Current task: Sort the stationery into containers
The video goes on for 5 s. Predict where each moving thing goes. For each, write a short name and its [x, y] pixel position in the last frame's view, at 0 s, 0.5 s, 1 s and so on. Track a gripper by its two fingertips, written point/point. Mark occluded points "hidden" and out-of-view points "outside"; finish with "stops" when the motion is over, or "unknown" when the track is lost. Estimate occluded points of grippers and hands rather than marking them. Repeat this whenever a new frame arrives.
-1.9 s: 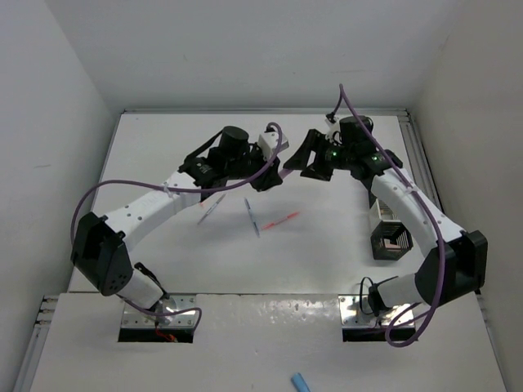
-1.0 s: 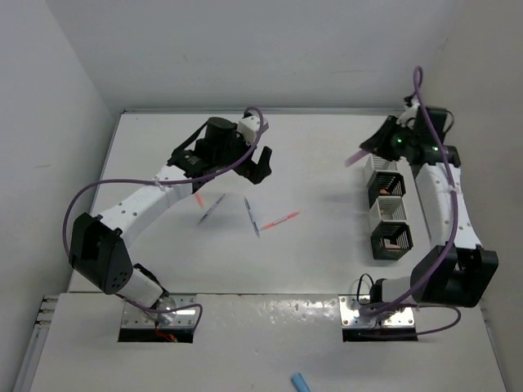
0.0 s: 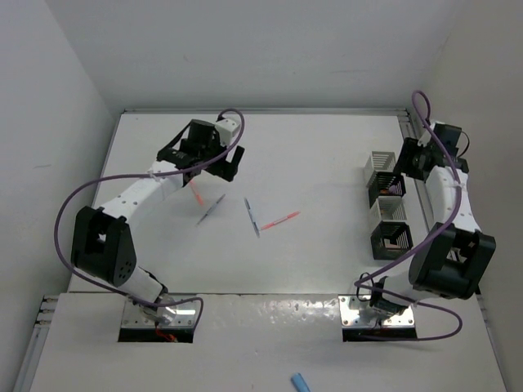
pink-red pen: [280, 220] [280, 220] [280, 220] [282, 221] [294, 202] [307, 176] [297, 172] [302, 180] [309, 183] [349, 158] [384, 146]
robot's left gripper: [215, 158]/[238, 171] [258, 195]/[266, 207] [274, 213]/[279, 222] [280, 223]/[281, 226] [293, 187]/[294, 187] [309, 181]/[309, 182] [292, 173]/[292, 174] [303, 186]/[303, 186] [310, 184]/[311, 184] [279, 163]/[297, 173] [243, 155]/[266, 168]
robot's right gripper: [396, 169]/[413, 173] [382, 160]/[395, 165] [378, 161]/[391, 165] [374, 162]/[386, 166] [337, 162]/[354, 168] [319, 158]/[333, 165] [318, 155]/[331, 160] [310, 158]/[322, 163] [315, 158]/[315, 158] [352, 132]/[353, 132] [405, 117]/[406, 118]

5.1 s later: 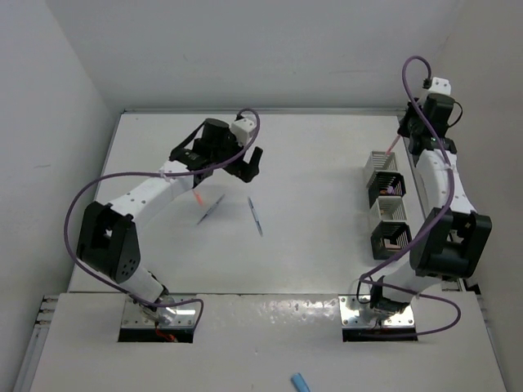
pink-red pen: [392, 146] [380, 158] [377, 160] [377, 160] [377, 160] hidden hidden [377, 160] stops
blue pen: [255, 216] [255, 216] [255, 216] [257, 216] [273, 212] [305, 169] [332, 161] [364, 151] [378, 155] [385, 162] [386, 163]
robot's left gripper: [237, 156]/[258, 171] [244, 193]/[241, 214] [255, 200]/[246, 214] [259, 213]/[252, 221] [270, 215]/[269, 217] [307, 168]/[308, 169] [314, 171]/[315, 173] [268, 143]/[288, 160] [225, 155]/[245, 175] [215, 187]/[228, 200] [211, 202]/[221, 210]
robot's right gripper: [404, 121]/[406, 121] [391, 127]/[408, 130] [382, 130]/[398, 134] [374, 136]/[390, 140] [362, 148]/[378, 152] [323, 153]/[340, 157] [318, 154]/[321, 155] [367, 136]/[368, 136] [397, 141]/[399, 141] [387, 138]/[407, 141] [377, 129]/[397, 132]

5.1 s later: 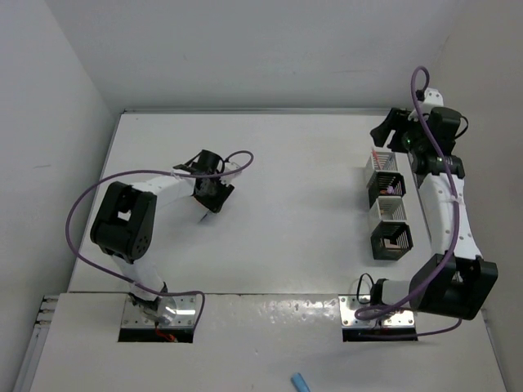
blue pen: [211, 209] [216, 211] [242, 196] [269, 175] [280, 178] [339, 166] [393, 155] [390, 159] stops
orange-red pen: hidden hidden [195, 190] [195, 190] [195, 190] [195, 190] [195, 190] [195, 190] [195, 190] [205, 193] [243, 187]
robot's left gripper: [211, 203]/[219, 210] [216, 212]/[219, 214] [245, 189]/[247, 190] [270, 175]/[271, 176] [276, 176]/[277, 177] [242, 152]/[261, 166] [212, 159]/[235, 168] [191, 173]/[214, 177] [186, 194]/[202, 193] [199, 192]/[199, 192] [254, 171]/[255, 171]
robot's right gripper: [373, 131]/[393, 134] [352, 137]/[370, 138] [321, 138]/[339, 141] [285, 152]/[302, 156] [279, 159]/[285, 160] [330, 140]/[332, 140] [408, 133]/[410, 133] [393, 137]/[414, 142] [384, 135]/[404, 142] [371, 139]/[389, 146] [321, 138]/[336, 143]

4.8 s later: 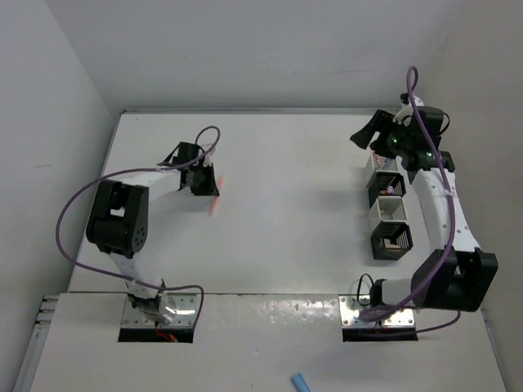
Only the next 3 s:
orange-red pen: [216, 195] [274, 178] [284, 177] [311, 166] [381, 150] [389, 158] [387, 160]
robot's left gripper: [218, 194]/[219, 194] [274, 178]/[275, 178] [285, 179]/[285, 180] [279, 167]/[290, 181] [240, 157]/[260, 167] [229, 158]/[250, 168] [204, 156]/[227, 161]
robot's right gripper: [353, 137]/[370, 143] [298, 138]/[312, 140] [282, 147]/[295, 148] [292, 150]/[292, 150] [396, 122]/[398, 123] [394, 132]/[407, 134] [365, 127]/[390, 129]

